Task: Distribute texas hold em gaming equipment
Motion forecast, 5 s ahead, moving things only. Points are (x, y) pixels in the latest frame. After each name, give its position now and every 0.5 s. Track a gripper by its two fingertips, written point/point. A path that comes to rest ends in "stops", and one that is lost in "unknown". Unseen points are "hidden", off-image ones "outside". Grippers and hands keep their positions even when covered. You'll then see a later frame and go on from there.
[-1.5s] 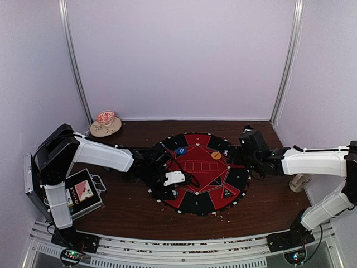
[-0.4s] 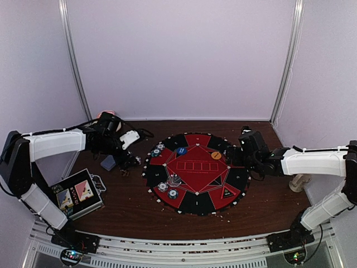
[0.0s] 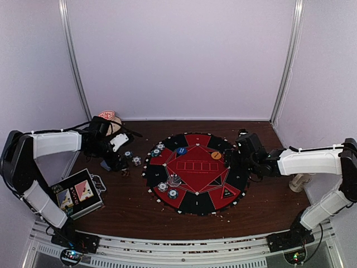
red and black poker chip stack: (124, 170) (124, 170) (124, 170) (124, 170) (124, 170) (125, 166) (125, 157) (135, 152) (155, 151) (164, 152) (166, 154)
robot's left gripper: (118, 151)/(128, 166) (120, 156)/(129, 170) (120, 161)/(128, 173) (121, 164)/(127, 173) (122, 165)/(126, 171) (122, 164)/(125, 170) (121, 156)/(124, 162) (136, 148)/(139, 154) (159, 146)/(162, 152) (165, 148)/(168, 154) (165, 151)/(168, 157)

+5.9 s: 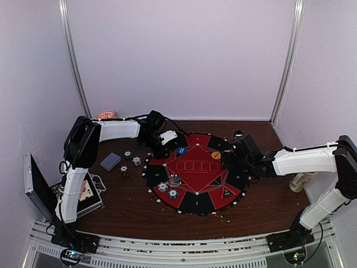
robot's left gripper: (165, 149)/(169, 157) (165, 147)/(169, 155) (146, 131)/(153, 144) (116, 149)/(126, 163) (121, 162)/(129, 175) (121, 161)/(128, 172) (123, 164)/(128, 173) (123, 164)/(128, 172) (123, 165)/(127, 174) (123, 166)/(127, 173) (123, 164)/(126, 170)

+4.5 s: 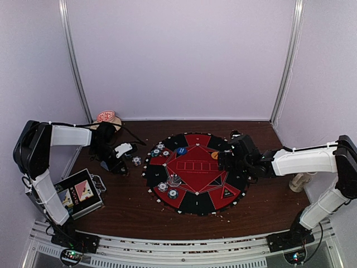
red and black poker chip stack: (124, 171) (123, 167) (135, 153) (170, 157) (196, 170) (195, 176) (195, 177) (195, 177) (195, 177) hidden hidden
robot's left gripper: (123, 166)/(127, 172) (123, 164)/(126, 169) (136, 149)/(139, 156) (178, 155)/(180, 161) (198, 167)/(200, 174) (196, 173)/(198, 180) (195, 172)/(198, 184) (190, 148)/(196, 166) (129, 132)/(139, 148) (115, 141)/(127, 156) (115, 137)/(128, 152)
robot's right gripper: (218, 159)/(239, 158) (218, 159)/(239, 158) (220, 155)/(241, 155) (235, 143)/(257, 147) (243, 138)/(265, 143) (244, 137)/(266, 142) (244, 137)/(266, 142) (238, 142)/(260, 145) (200, 159)/(221, 157) (187, 174)/(206, 170) (187, 178)/(205, 173)

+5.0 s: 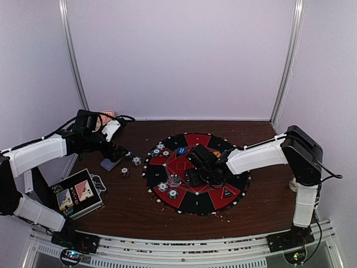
robot's right gripper: (187, 178)/(205, 173) (190, 179)/(203, 175) (188, 178)/(200, 175) (188, 178)/(199, 175) (189, 179)/(199, 176) (190, 179)/(198, 177) (197, 179)/(205, 176) (215, 167)/(224, 166) (230, 160)/(238, 160) stops

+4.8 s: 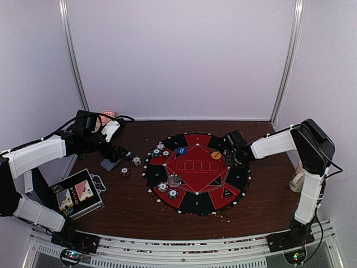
robot's left gripper: (114, 137)/(127, 152) (114, 137)/(127, 152) (114, 141)/(126, 157) (118, 163)/(126, 179) (120, 164)/(127, 175) (121, 165)/(127, 175) (122, 166)/(127, 175) (122, 166)/(127, 174) (123, 167)/(128, 175) (124, 169)/(127, 174) (123, 164)/(127, 170)
robot's right gripper: (231, 159)/(239, 159) (229, 159)/(241, 159) (225, 146)/(244, 147) (222, 165)/(241, 162) stops

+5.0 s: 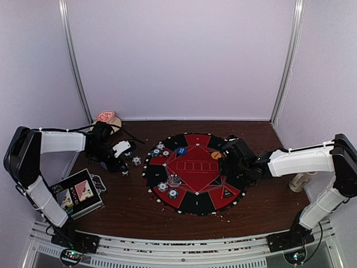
red and black poker chip stack: (124, 166) (148, 178) (162, 195) (164, 196) (163, 199) stops
robot's left gripper: (124, 164)/(127, 170) (149, 177)/(150, 185) (165, 193)/(164, 202) (167, 191)/(166, 200) (164, 194)/(163, 203) (164, 196)/(163, 206) (165, 192)/(164, 204) (162, 170)/(162, 193) (131, 141)/(140, 162) (107, 144)/(119, 157) (103, 152)/(115, 162)
robot's right gripper: (220, 164)/(239, 161) (220, 163)/(239, 160) (220, 163)/(239, 160) (220, 163)/(239, 160) (220, 163)/(239, 160) (220, 163)/(239, 160) (220, 163)/(239, 160) (219, 163)/(239, 160) (217, 165)/(239, 160) (204, 171)/(226, 164) (203, 172)/(224, 165)

